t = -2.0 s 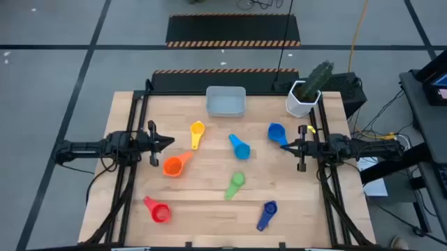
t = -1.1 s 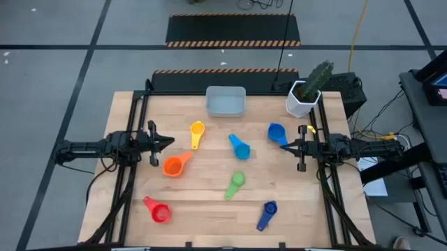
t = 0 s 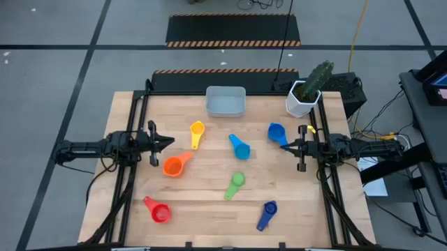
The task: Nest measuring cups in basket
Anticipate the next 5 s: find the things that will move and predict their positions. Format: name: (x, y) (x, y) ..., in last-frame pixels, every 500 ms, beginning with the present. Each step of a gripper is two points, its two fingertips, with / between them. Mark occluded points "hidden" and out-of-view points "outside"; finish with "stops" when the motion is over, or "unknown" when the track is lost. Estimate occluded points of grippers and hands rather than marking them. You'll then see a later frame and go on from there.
robot's left gripper: (175, 139)/(175, 141) (175, 139)/(175, 141) (175, 139)/(175, 141) (175, 139)/(175, 141) (175, 139)/(175, 141) (175, 139)/(175, 141) (175, 139)/(175, 141) (175, 139)/(175, 141) (171, 138)/(171, 140) (177, 136)/(178, 137) (188, 141)/(190, 148)
robot's right gripper: (280, 148)/(280, 148) (280, 148)/(280, 148) (280, 148)/(280, 148) (280, 148)/(280, 148) (280, 148)/(280, 148) (284, 143)/(284, 143) (282, 134)/(282, 134) (251, 139)/(251, 139) (240, 149)/(240, 149) (234, 146)/(234, 146) (234, 146)/(234, 146)

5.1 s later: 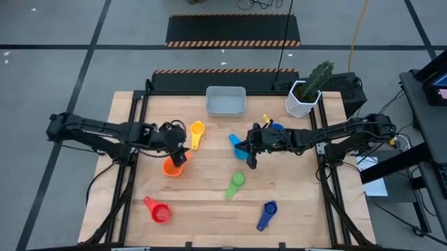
orange measuring cup: (177, 165) (177, 165) (177, 165) (177, 165) (177, 166) (184, 169) (189, 171) stops
robot's left gripper: (185, 141)/(189, 149) (183, 146)/(190, 157) (182, 147)/(191, 160) (182, 153)/(189, 163) (188, 157)/(191, 163) (202, 162)/(204, 167) (208, 161)/(210, 171) (201, 149)/(204, 159) (196, 149)/(198, 160) (196, 154)/(198, 165) (198, 155)/(200, 166)
robot's right gripper: (234, 146)/(234, 146) (235, 146)/(235, 146) (235, 146)/(235, 146) (236, 148)/(236, 148) (236, 148)/(236, 148) (236, 148)/(236, 148) (238, 146)/(238, 146) (265, 135)/(266, 134) (273, 141)/(280, 136) (277, 140)/(287, 134) (275, 145)/(286, 139)

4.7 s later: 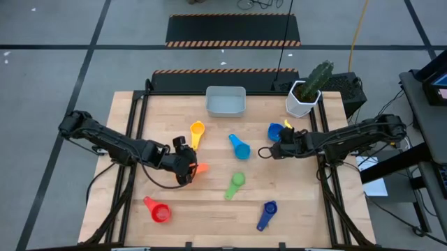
blue measuring cup: (278, 136) (278, 136) (277, 136) (274, 138) (269, 139) (264, 141) (263, 143) stops
robot's left gripper: (196, 154)/(198, 165) (198, 155)/(200, 166) (200, 157)/(201, 168) (200, 157)/(201, 168) (194, 154)/(195, 165) (186, 156)/(188, 167) stops
robot's right gripper: (277, 142)/(288, 136) (276, 146)/(286, 139) (278, 146)/(285, 141) (278, 145)/(282, 142) (273, 146)/(276, 143) (266, 145)/(269, 142) (267, 148)/(269, 144) (269, 157)/(273, 150) (275, 161)/(279, 154) (277, 164)/(280, 156) (271, 162)/(273, 153)

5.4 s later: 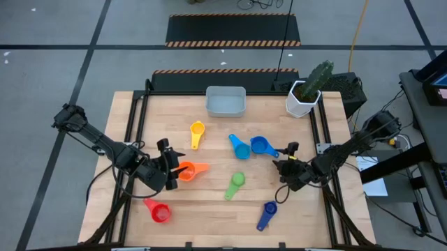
blue measuring cup: (263, 146) (263, 146) (263, 145) (263, 144) (264, 144) (250, 149) (226, 154) (206, 163) (193, 168) (191, 165) (191, 164)
robot's left gripper: (186, 155)/(188, 166) (188, 152)/(190, 164) (188, 152)/(190, 163) (188, 152)/(190, 163) (188, 152)/(190, 163) (190, 153)/(192, 165) (179, 164)/(181, 176) (174, 172)/(176, 183) (169, 171)/(171, 183) (170, 167)/(173, 178) (171, 165)/(174, 177)
robot's right gripper: (272, 159)/(275, 149) (271, 152)/(274, 145) (271, 152)/(273, 147) (274, 145)/(276, 139) (275, 140)/(275, 140) (262, 138)/(262, 138) (236, 146)/(236, 146) (211, 159)/(211, 159) (200, 157)/(200, 157) stops

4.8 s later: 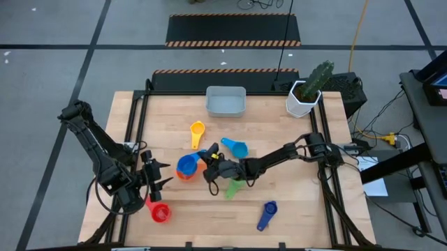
robot's right gripper: (198, 153)/(198, 153) (196, 157)/(196, 157) (196, 157)/(195, 155) (196, 161)/(195, 156) (198, 165)/(197, 159) (198, 172)/(197, 164) (202, 173)/(202, 162) (200, 175)/(199, 159) (200, 174)/(199, 157) (200, 175)/(199, 159) (204, 175)/(203, 161)

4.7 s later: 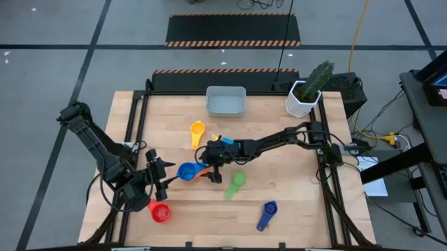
red measuring cup: (158, 210) (158, 210) (158, 210) (158, 210) (158, 210) (158, 210) (160, 211) (162, 212) (164, 213) (164, 215) (164, 218)
robot's left gripper: (176, 165)/(179, 176) (177, 162)/(180, 174) (178, 160)/(181, 172) (176, 169)/(177, 181) (164, 190)/(162, 202) (154, 189)/(149, 206) (153, 191)/(146, 207) (151, 196)/(147, 211) (152, 199)/(151, 215) (154, 203)/(154, 219) (156, 204)/(156, 220)
robot's right gripper: (200, 176)/(199, 160) (204, 174)/(203, 163) (206, 170)/(206, 164) (206, 172)/(206, 164) (210, 172)/(210, 161) (216, 173)/(215, 162) stops

